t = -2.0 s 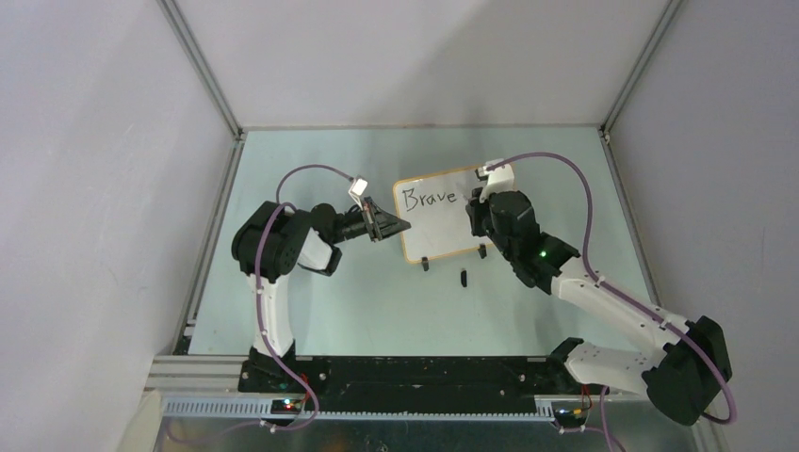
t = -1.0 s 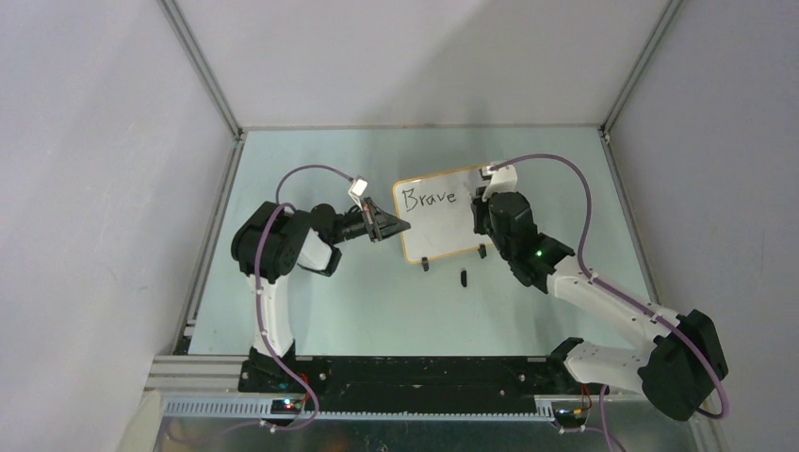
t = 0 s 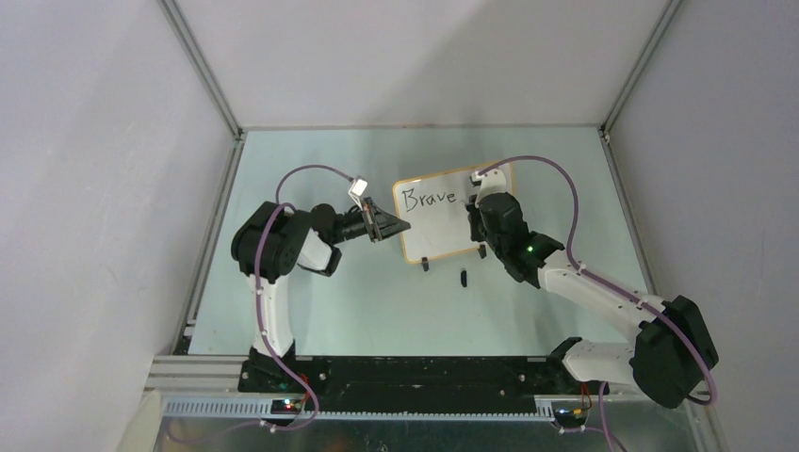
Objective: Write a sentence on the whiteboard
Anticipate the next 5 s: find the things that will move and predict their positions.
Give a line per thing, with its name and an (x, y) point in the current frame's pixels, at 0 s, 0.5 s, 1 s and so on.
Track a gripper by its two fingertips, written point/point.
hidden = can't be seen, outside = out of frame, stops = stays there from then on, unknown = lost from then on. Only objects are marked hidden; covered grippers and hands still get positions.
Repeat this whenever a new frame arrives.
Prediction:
robot's left gripper: (410, 224)/(410, 224) (410, 224)/(410, 224) (410, 224)/(410, 224) (410, 224)/(410, 224) (410, 224)/(410, 224) (410, 224)/(410, 224) (409, 227)/(410, 228) (406, 226)/(410, 232) (401, 218)/(406, 225) (397, 204)/(401, 208) (398, 195)/(401, 199)

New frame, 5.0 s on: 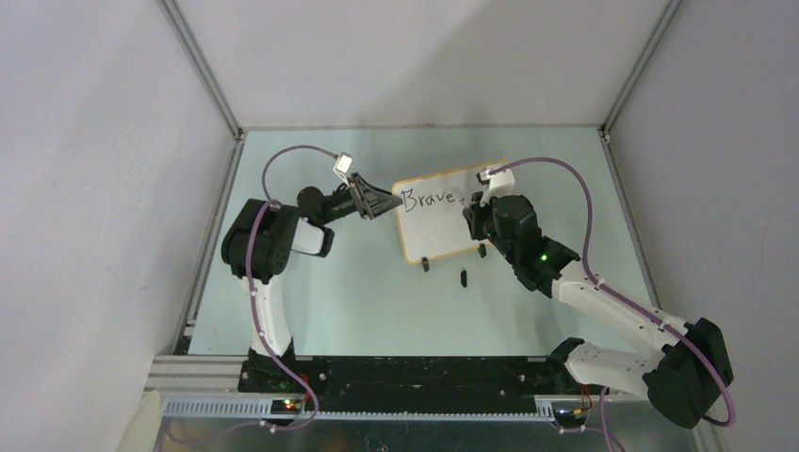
marker pen: (466, 206) (464, 207) (451, 218) (430, 237) (425, 238) (422, 238) (421, 232) (421, 234) stops
robot's right gripper: (467, 210)/(468, 209) (466, 211)/(467, 211) (452, 220)/(454, 219) (432, 239)/(433, 239) (429, 244)/(430, 243) (428, 244)/(429, 244) (426, 239)/(427, 238) (425, 238)/(426, 237) (427, 240)/(428, 239) stops

